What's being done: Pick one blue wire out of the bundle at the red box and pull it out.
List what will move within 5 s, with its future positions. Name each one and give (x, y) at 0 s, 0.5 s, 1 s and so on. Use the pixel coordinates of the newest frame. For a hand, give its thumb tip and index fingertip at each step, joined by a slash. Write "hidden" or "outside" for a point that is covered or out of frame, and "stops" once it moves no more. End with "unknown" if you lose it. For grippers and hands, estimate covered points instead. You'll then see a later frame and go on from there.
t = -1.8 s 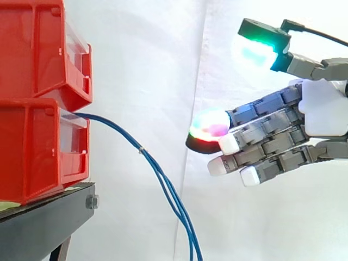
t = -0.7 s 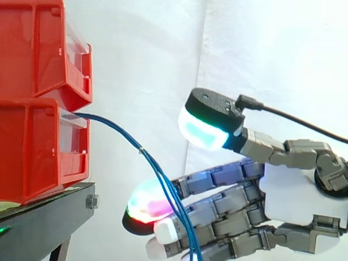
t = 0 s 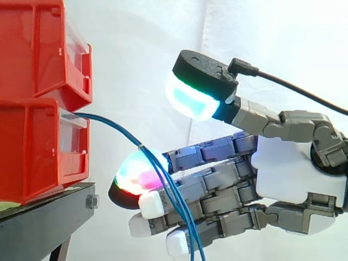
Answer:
blue wire: (159, 166) (165, 163) (169, 159) (173, 154) (177, 150) (189, 140) (207, 121) (202, 115) (202, 117) (207, 115) (214, 110)
blue wire: (155, 167) (160, 164) (163, 161) (167, 157) (171, 153) (182, 141) (195, 118) (196, 113) (195, 117) (199, 117) (206, 113)
blue wire: (160, 168) (166, 165) (170, 161) (173, 156) (177, 151) (188, 141) (202, 120) (200, 115) (200, 118) (205, 116) (213, 110)
five-fingered robot hand: (175, 95)/(129, 174) (169, 104)/(129, 168) (165, 108)/(129, 161) (160, 111)/(129, 155) (156, 115)/(128, 148) (157, 98)/(132, 134) (158, 79)/(137, 109) (165, 82)/(147, 106) (168, 82)/(147, 110) (172, 77)/(150, 109) (177, 68)/(154, 105)

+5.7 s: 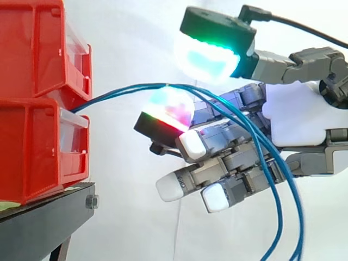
blue wire: (224, 102) (226, 109) (220, 111) (221, 111) (228, 108) (231, 104) (235, 97) (238, 94) (224, 100) (228, 94) (232, 79)
blue wire: (215, 108) (219, 110) (216, 112) (215, 113) (221, 111) (225, 106) (229, 102) (229, 102) (217, 109) (218, 103) (215, 84)
blue wire: (223, 103) (224, 110) (219, 112) (219, 112) (226, 109) (229, 105) (232, 102) (233, 102) (222, 101) (225, 107) (229, 91)
five-fingered robot hand: (184, 56)/(160, 100) (183, 68)/(168, 101) (182, 74)/(169, 102) (181, 65)/(168, 103) (181, 57)/(170, 101) (180, 70)/(173, 98) (179, 66)/(173, 94) (177, 60)/(170, 92) (178, 52)/(164, 98) (178, 45)/(159, 93) (178, 29)/(156, 81)

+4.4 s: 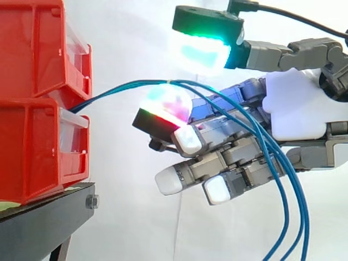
blue wire: (226, 98) (233, 77) (231, 83) (231, 73) (239, 76) (242, 82) (244, 80) (248, 75) (253, 71) (251, 65) (244, 58)
blue wire: (219, 108) (215, 84) (216, 81) (215, 66) (226, 74) (233, 86) (235, 84) (236, 78) (238, 72) (234, 64) (227, 56)
blue wire: (223, 111) (229, 91) (227, 87) (228, 74) (236, 78) (239, 89) (240, 88) (243, 82) (247, 77) (244, 72) (238, 68)
five-fingered robot hand: (178, 51)/(159, 96) (179, 23)/(156, 82) (175, 44)/(160, 75) (182, 38)/(169, 65) (189, 47)/(179, 73) (192, 58)/(184, 82) (193, 55)/(184, 81) (194, 49)/(186, 78) (194, 42)/(187, 74) (199, 33)/(187, 66) (207, 22)/(186, 54)

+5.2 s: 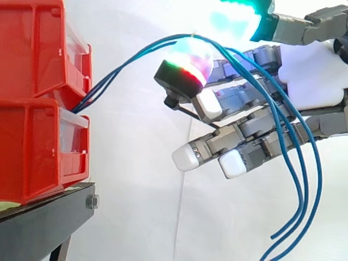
blue wire: (241, 55) (253, 45) (263, 39) (266, 44) (266, 46) (264, 48) (261, 50) stops
blue wire: (224, 53) (232, 38) (236, 29) (227, 43) (226, 47) (231, 47) (222, 64) (189, 112) (156, 160) (151, 169) (153, 169)
blue wire: (236, 67) (247, 53) (253, 44) (239, 55) (236, 61) (237, 62) (226, 80) (195, 119) (164, 158) (156, 165) (153, 164)
five-fingered robot hand: (210, 17)/(186, 49) (210, 9)/(189, 46) (209, 4)/(192, 43) (209, 14)/(197, 44) (210, 17)/(197, 44) (213, 11)/(196, 47) (216, 0)/(196, 51) (216, 0)/(198, 50) (215, 0)/(200, 49) (208, 8)/(203, 48) (198, 17)/(207, 46)

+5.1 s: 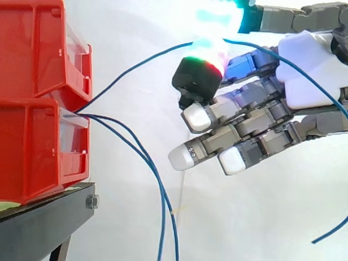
blue wire: (260, 48) (260, 51) (254, 76) (256, 89) (256, 92) (256, 91) (257, 83) (257, 78) stops
five-fingered robot hand: (196, 19)/(208, 46) (197, 24)/(212, 50) (211, 58)/(223, 79) (208, 71)/(221, 89) (210, 76)/(221, 92) (210, 74)/(220, 92) (208, 65)/(219, 86) (207, 60)/(220, 82) (208, 59)/(221, 81) stops

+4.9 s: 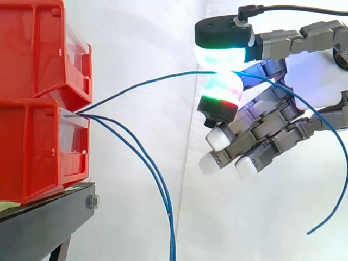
blue wire: (256, 77) (257, 77) (257, 77) (257, 77) (257, 76) (257, 77) (257, 79) (241, 96) (202, 136) (172, 170) (177, 178)
blue wire: (155, 165) (155, 165) (155, 165) (155, 165) (155, 165) (155, 165) (155, 165) (154, 165) (151, 165) (149, 165) (147, 166)
five-fingered robot hand: (208, 61)/(223, 80) (208, 61)/(224, 81) (208, 62)/(224, 82) (208, 60)/(223, 80) (209, 59)/(222, 79) (209, 60)/(222, 80) (210, 62)/(223, 82) (210, 64)/(224, 84) outside outside (288, 259)/(291, 260)

